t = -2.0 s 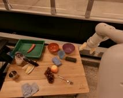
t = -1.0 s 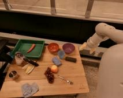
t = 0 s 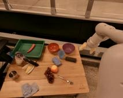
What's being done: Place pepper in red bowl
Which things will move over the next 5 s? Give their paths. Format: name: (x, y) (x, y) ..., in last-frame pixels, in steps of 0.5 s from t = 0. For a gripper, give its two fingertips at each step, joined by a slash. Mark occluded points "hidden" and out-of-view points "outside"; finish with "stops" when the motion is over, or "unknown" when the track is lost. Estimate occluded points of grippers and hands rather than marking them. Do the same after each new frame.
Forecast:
robot's right gripper: (80, 50)/(90, 53) (78, 49)/(88, 52) (65, 46)/(75, 48) (57, 45)/(66, 47) (57, 44)/(66, 46) (49, 42)/(59, 43) (37, 39)/(47, 40) (35, 39)/(45, 40) (34, 38)/(43, 40) (29, 40)/(38, 41) (28, 41)/(37, 42)

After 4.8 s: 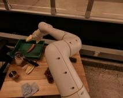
robot's right gripper: (28, 41)/(37, 42) (28, 41)/(37, 43) (26, 44)/(35, 45) (25, 45)/(34, 46) (25, 45)/(34, 45) (25, 44)/(34, 45) (27, 44)/(37, 45) (28, 45)/(37, 45) (27, 45)/(35, 46) (26, 46)/(35, 46) (25, 46)/(34, 45)

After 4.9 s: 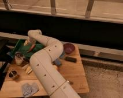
red chili pepper: (32, 48) (32, 48) (32, 48) (31, 49) (31, 49) (30, 47) (31, 45) (35, 44) (42, 44) (47, 45) (49, 45)
robot's right gripper: (25, 45)/(34, 44) (25, 46)/(34, 45) (26, 48)/(35, 46) (27, 48)/(34, 47) (30, 48)/(31, 48) (30, 46)/(30, 46) (30, 43)/(31, 43) (34, 42)/(35, 42) (41, 42)/(42, 42) (47, 43)/(48, 43) (47, 43)/(48, 43)

